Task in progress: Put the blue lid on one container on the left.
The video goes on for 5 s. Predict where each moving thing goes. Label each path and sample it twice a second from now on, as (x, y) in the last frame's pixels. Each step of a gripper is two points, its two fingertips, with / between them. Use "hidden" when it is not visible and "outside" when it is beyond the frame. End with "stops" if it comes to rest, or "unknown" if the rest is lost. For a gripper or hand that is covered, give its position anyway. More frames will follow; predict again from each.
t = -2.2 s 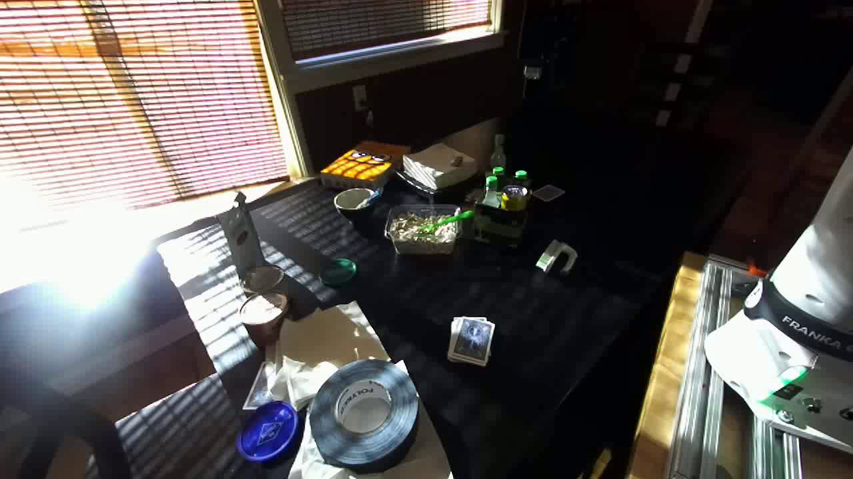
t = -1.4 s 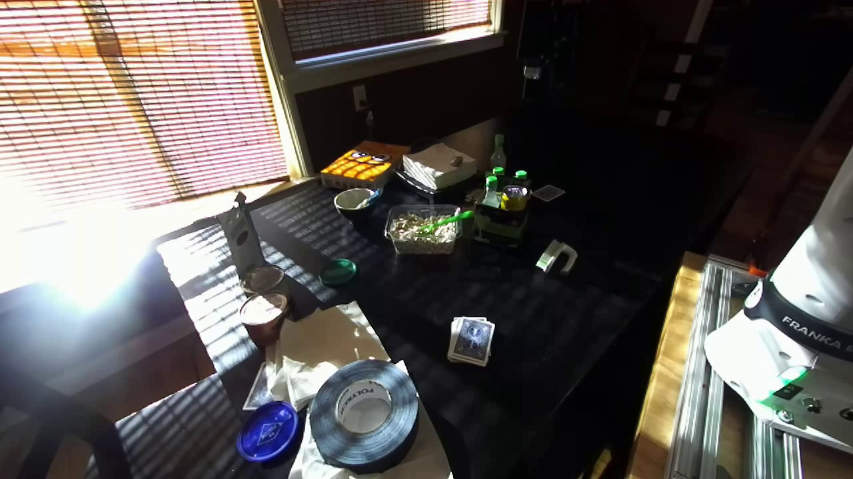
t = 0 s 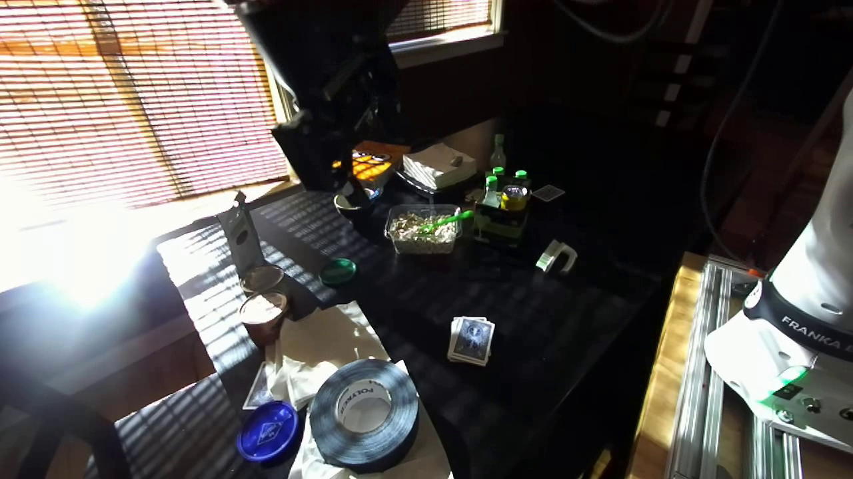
gripper: (395, 139)/(359, 199) (363, 213)/(327, 291) (367, 218)/(326, 293) (348, 294)/(299, 365) (314, 377)/(265, 460) (321, 397)/(286, 478) (322, 398)/outside (320, 342)/(292, 417) (338, 317)/(328, 392) (331, 365)/(302, 438) (320, 371)/(286, 440)

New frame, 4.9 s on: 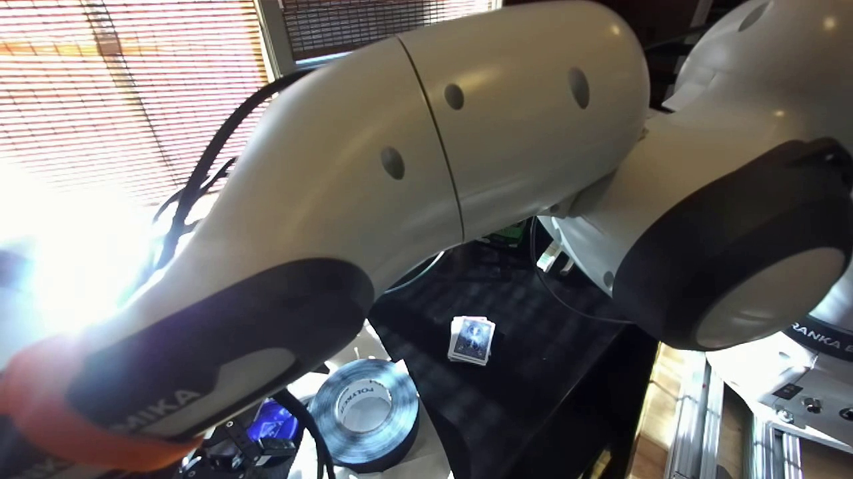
blue lid: (268, 431) hidden hidden (268, 431) (269, 431) (270, 431) (272, 431) (285, 428) (278, 423) (261, 406) hidden
gripper: (326, 368)/(293, 438) (279, 418)/outside (279, 419)/(235, 478) (277, 411)/(238, 466) (270, 422)/(233, 478) (265, 418)/(224, 478) (272, 409)/(236, 463) (270, 423)/(253, 450) (254, 440)/(249, 446) (216, 419)/(214, 421) (210, 336)/(208, 338)

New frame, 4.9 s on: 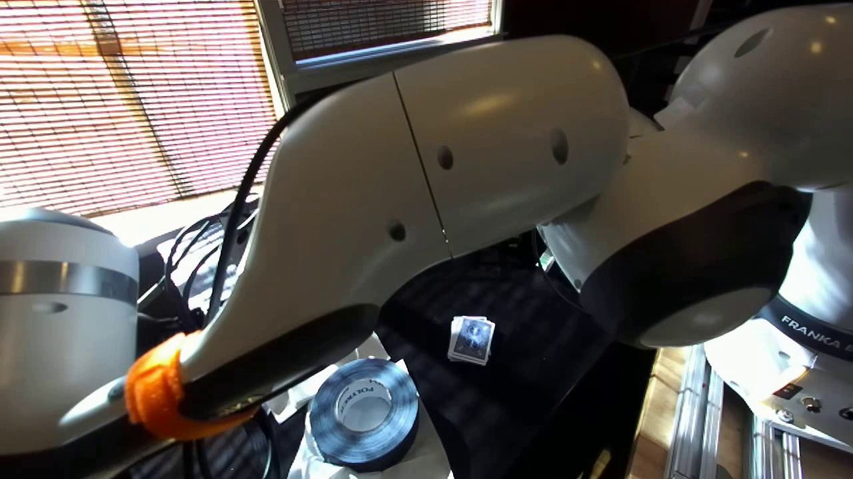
blue lid: hidden (249, 260) (273, 269) (280, 279) (276, 293) (276, 287) (276, 281) (273, 282) (272, 284) (271, 294) (270, 302)
gripper: (209, 350)/(207, 351) (234, 270)/(232, 271) (277, 282)/(275, 283) (271, 285)/(270, 286) (265, 293)/(265, 295) (264, 282)/(264, 284) (264, 282)/(264, 284) (254, 286)/(254, 288) (257, 286)/(257, 288) (260, 296)/(260, 298) (258, 300)/(258, 302)

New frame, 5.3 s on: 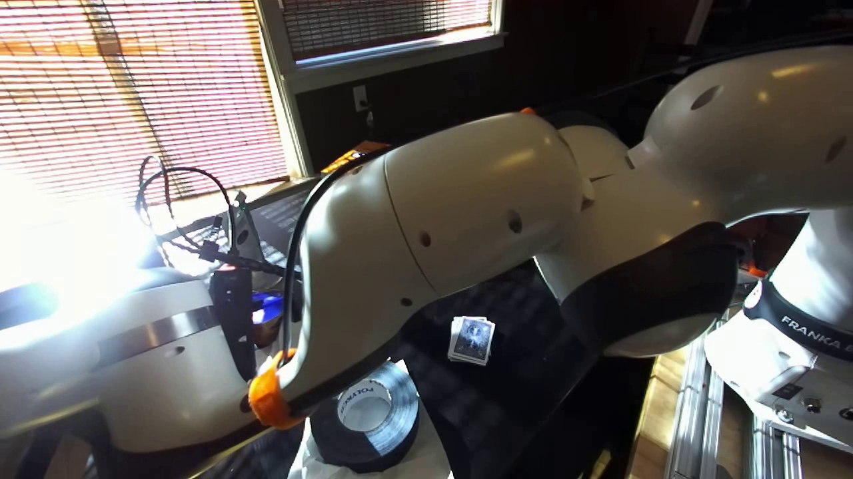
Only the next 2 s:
gripper: (257, 299)/(257, 301) (259, 298)/(259, 300) (253, 295)/(254, 323) (232, 281)/(219, 335) (248, 225)/(217, 271)

